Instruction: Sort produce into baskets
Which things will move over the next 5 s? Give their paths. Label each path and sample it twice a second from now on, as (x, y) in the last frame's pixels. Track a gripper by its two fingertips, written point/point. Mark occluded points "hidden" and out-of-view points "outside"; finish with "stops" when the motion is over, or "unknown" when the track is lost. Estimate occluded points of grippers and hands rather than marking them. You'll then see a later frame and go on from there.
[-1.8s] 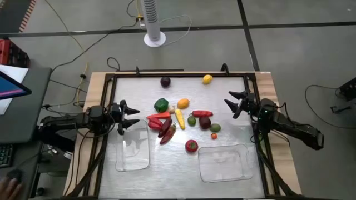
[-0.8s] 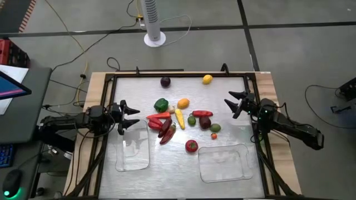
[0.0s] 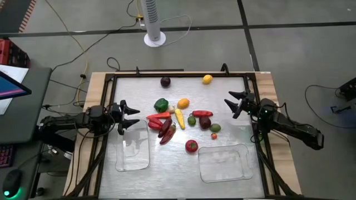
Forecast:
robot's left gripper: (140, 112)/(140, 120) (140, 112)/(140, 120) (137, 104)/(139, 110) (137, 103)/(138, 112) (128, 94)/(130, 102) (140, 86)/(143, 95) (155, 93)/(158, 102) (154, 94)/(156, 103) (146, 95)/(149, 104) stops
robot's right gripper: (224, 100)/(229, 92) (224, 100)/(229, 92) (224, 100)/(229, 92) (226, 97)/(230, 89) (230, 93)/(233, 84) (218, 92)/(221, 82) (195, 100)/(199, 89) (181, 103)/(185, 92) (182, 109)/(184, 97) (183, 106)/(184, 98) (181, 107)/(182, 100)

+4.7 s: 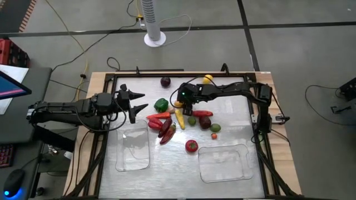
orange mango: (180, 103) (180, 109) (206, 139) (215, 159) (227, 171) (233, 160) (233, 158) hidden hidden hidden (234, 159)
oval green lime: (215, 128) (215, 128) hidden hidden (215, 128) hidden hidden hidden hidden (217, 155) hidden
robot's left gripper: (145, 95)/(148, 104) (145, 95)/(148, 103) (144, 95)/(148, 103) (154, 99)/(157, 107) (153, 98)/(155, 107) (153, 100)/(154, 109) (153, 101)/(154, 110) (153, 103)/(153, 112) (146, 105)/(145, 116) stops
robot's right gripper: (182, 105)/(184, 99) (184, 112)/(184, 104) (210, 144)/(211, 134) (214, 156)/(218, 145) (208, 139)/(212, 129) (216, 130)/(220, 121) (215, 132)/(218, 123) (217, 131)/(219, 125) (211, 147)/(214, 139) (216, 158)/(220, 148) (204, 139)/(210, 130)

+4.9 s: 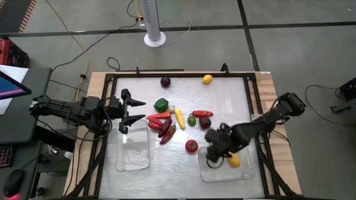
dark red apple: (205, 123) hidden hidden (211, 125) (212, 121) (218, 113) (226, 107) hidden hidden hidden hidden
small red-orange fruit: hidden (214, 136) (214, 136) (214, 136) (216, 141) (217, 144) (217, 144) (217, 144) (217, 144) hidden hidden
robot's right gripper: (207, 146)/(212, 136) (198, 124)/(204, 113) (198, 127)/(205, 115) (201, 128)/(207, 116) (209, 130)/(214, 120) (222, 125)/(231, 115) (222, 117)/(232, 108) (224, 118)/(234, 109) (225, 121)/(234, 111) (227, 123)/(236, 115) (216, 131)/(222, 123)

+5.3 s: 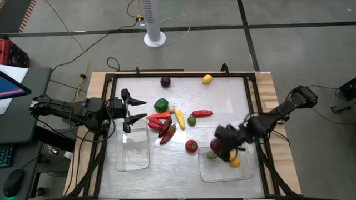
oval green lime: (212, 155) (212, 155) (212, 155) (212, 155) (212, 155) (212, 155) (212, 155) (212, 155) (214, 155) (221, 154) (223, 154)
dark red apple: (217, 146) (219, 163) (219, 167) stops
red tomato: (191, 146) (191, 146) (191, 146) (191, 146) (191, 146) (191, 140) (190, 135) (196, 140) (205, 153) (206, 164) (206, 163)
robot's left gripper: (146, 103)/(147, 114) (147, 103)/(147, 114) (166, 115)/(166, 126) (186, 130)/(185, 139) (193, 134)/(192, 148) (195, 140)/(193, 154) (194, 138)/(192, 148) (204, 131)/(203, 144) (211, 145)/(210, 158) (207, 138)/(204, 153) (196, 116)/(197, 129)
robot's right gripper: (214, 154)/(218, 143) (217, 169)/(223, 157) (216, 145)/(222, 132) (214, 123)/(220, 110) (212, 113)/(218, 99) (214, 112)/(219, 98) stops

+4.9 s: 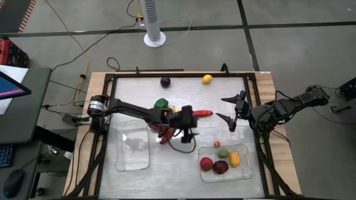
round green lime: hidden (191, 121) (192, 120) (192, 122) (200, 141) (210, 154) (214, 155) stops
robot's left gripper: (198, 119)/(198, 133) (192, 110)/(195, 121) (192, 113)/(195, 124) (193, 112)/(195, 119) (204, 141)/(203, 150) (211, 146)/(209, 157) (196, 127)/(194, 140) (170, 123)/(173, 134) (170, 124)/(173, 134) (172, 126)/(174, 134) (173, 124)/(176, 134)

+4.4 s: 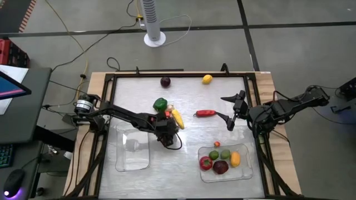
long brownish-red pepper: hidden hidden hidden (165, 133) (159, 137) hidden (134, 137) stops
robot's left gripper: (172, 127)/(174, 135) (173, 124)/(176, 133) (173, 125)/(175, 135) (174, 125)/(175, 132) (173, 135)/(172, 141) (150, 131)/(151, 138) (153, 112)/(156, 122) (161, 92)/(166, 101) (158, 98)/(163, 107) (155, 100)/(159, 108) (160, 96)/(163, 105)

